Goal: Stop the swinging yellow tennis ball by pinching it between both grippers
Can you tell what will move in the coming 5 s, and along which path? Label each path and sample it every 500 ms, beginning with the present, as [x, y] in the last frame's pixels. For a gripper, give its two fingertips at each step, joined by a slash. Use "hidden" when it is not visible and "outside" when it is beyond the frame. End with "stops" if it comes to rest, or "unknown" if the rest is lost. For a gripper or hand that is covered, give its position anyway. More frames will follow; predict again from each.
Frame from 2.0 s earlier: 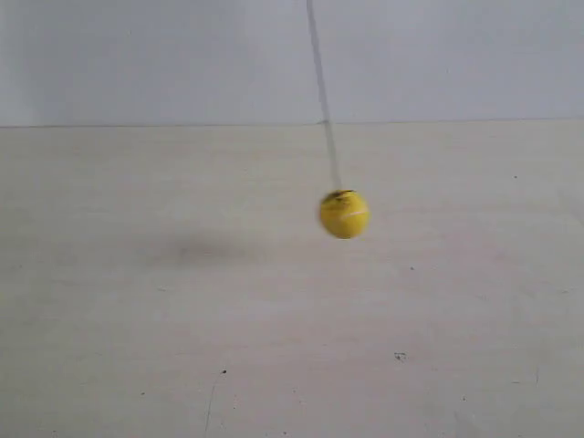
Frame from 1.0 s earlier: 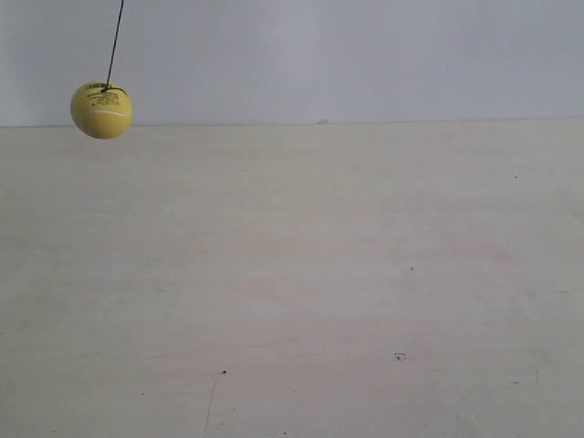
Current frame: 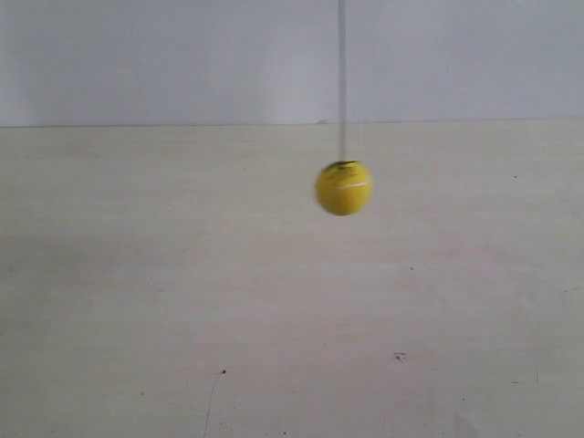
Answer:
yellow tennis ball: [344, 188] [125, 122] [426, 180] [308, 175] [351, 143] [255, 151] [246, 135] [248, 197] [272, 208] [266, 147] [362, 229]
robot's left gripper: outside [22, 99]/[27, 100] [94, 134]/[98, 136] [160, 175]/[162, 177] [169, 176]/[171, 178] [178, 182]/[180, 184] [190, 187]/[192, 189] [192, 187]/[193, 190] [202, 187]/[203, 190] [205, 187]/[206, 190] [207, 194]/[208, 196]
robot's right gripper: outside [540, 154]/[540, 154] [470, 181]/[470, 181] [434, 188]/[434, 188] [403, 175]/[403, 175] [393, 196]/[393, 196] [366, 183]/[366, 183] [365, 180]/[365, 180] [363, 179]/[363, 179] [360, 180]/[360, 180] [358, 184]/[358, 184]

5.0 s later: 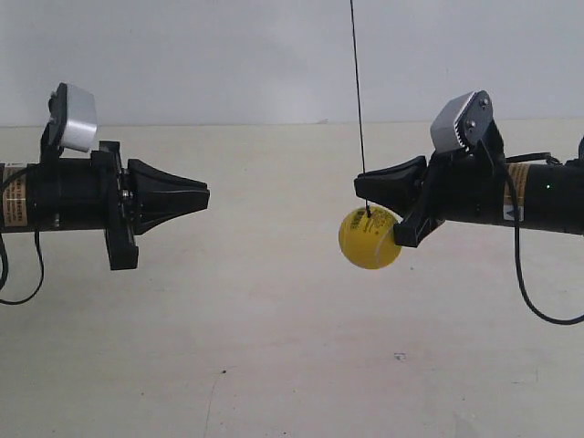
yellow tennis ball: [370, 237] [260, 160] [310, 218] [317, 221] [305, 222] [294, 223] [300, 224] [307, 225] [305, 220] [305, 215] [305, 210]
robot's left gripper: [207, 194]/[208, 197] [209, 193]/[210, 195] [214, 203]/[215, 206] [239, 207]/[240, 210] [238, 208]/[239, 211] [241, 210]/[241, 213] [242, 202]/[243, 204] [264, 215]/[265, 218] [272, 220]/[273, 222] stops
robot's right gripper: [357, 185]/[357, 185] [351, 191]/[351, 191] [340, 190]/[340, 190] [338, 194]/[338, 194] [332, 185]/[332, 185] [324, 192]/[324, 192] [328, 193]/[328, 193] [317, 200]/[317, 200] [313, 205]/[313, 205] [318, 207]/[318, 207] [344, 185]/[344, 185]

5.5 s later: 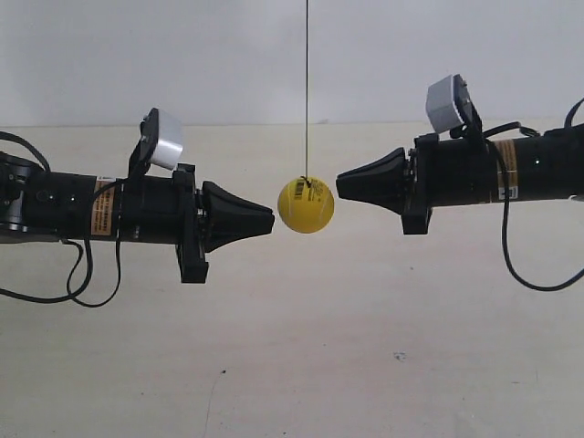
yellow tennis ball: [306, 205] [304, 211] [299, 210] [297, 209] [297, 209] [301, 211] [303, 214] [304, 216] [306, 222] [306, 243] [302, 254]
robot's left gripper: [273, 219]/[274, 222] [273, 219]/[274, 222] [274, 218]/[274, 221] [274, 218]/[274, 221] [273, 221]/[274, 223] [250, 209]/[251, 211] [233, 127]/[234, 130] outside stops
robot's right gripper: [337, 186]/[337, 186] [335, 191]/[335, 191] [325, 202]/[325, 202] [325, 203]/[325, 203] [327, 205]/[327, 205] [350, 187]/[350, 187] [362, 111]/[362, 111] outside outside stops

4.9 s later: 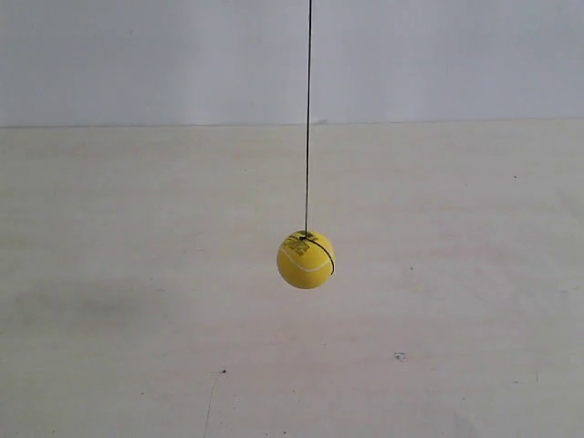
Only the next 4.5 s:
yellow tennis ball: [306, 259] [287, 232] [274, 222] [265, 222] [256, 215] [261, 213] [262, 217] [250, 219] [258, 215] [280, 226]

